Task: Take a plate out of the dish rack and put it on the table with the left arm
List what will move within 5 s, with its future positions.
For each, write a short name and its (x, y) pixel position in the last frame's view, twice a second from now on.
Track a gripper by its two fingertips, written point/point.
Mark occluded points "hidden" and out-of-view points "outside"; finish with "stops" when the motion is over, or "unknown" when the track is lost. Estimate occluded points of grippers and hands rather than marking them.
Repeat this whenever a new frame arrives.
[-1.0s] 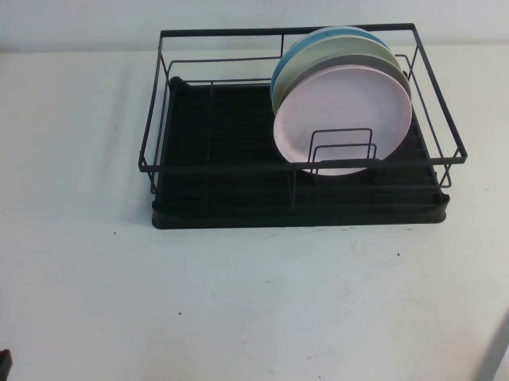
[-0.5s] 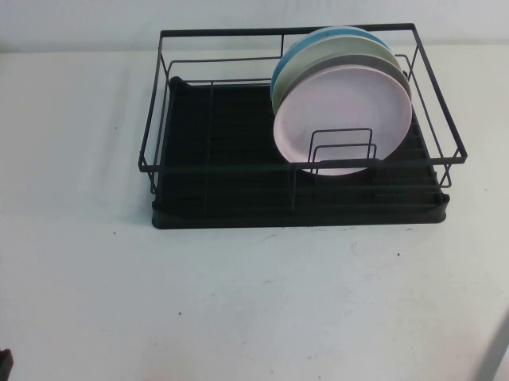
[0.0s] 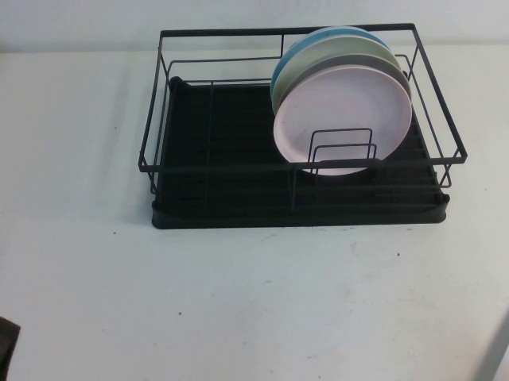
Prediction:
pink plate: (343, 120) (343, 120) (343, 120) (343, 120) (343, 120) (349, 120) (355, 116) (334, 189) (313, 262) (295, 318) (289, 306)
robot's left gripper: (6, 332)/(6, 332) (26, 319)/(26, 319) (97, 164)/(97, 164) (225, 73)/(226, 74) (296, 64)/(312, 93) (315, 70)/(332, 98) (324, 86)/(327, 90) outside (281, 121)/(285, 122) (241, 295)/(245, 296) (212, 254)/(238, 259)

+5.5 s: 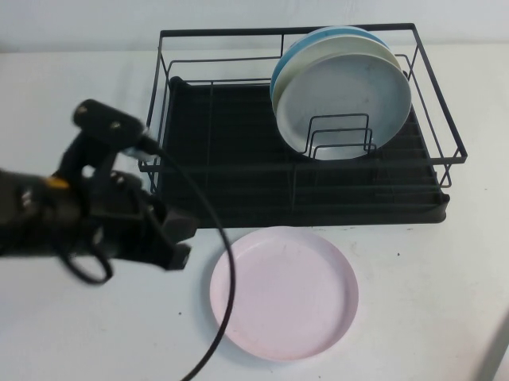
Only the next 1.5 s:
robot's left gripper: (194, 222)/(195, 223) (91, 265)/(92, 265) (16, 281)/(17, 281) outside

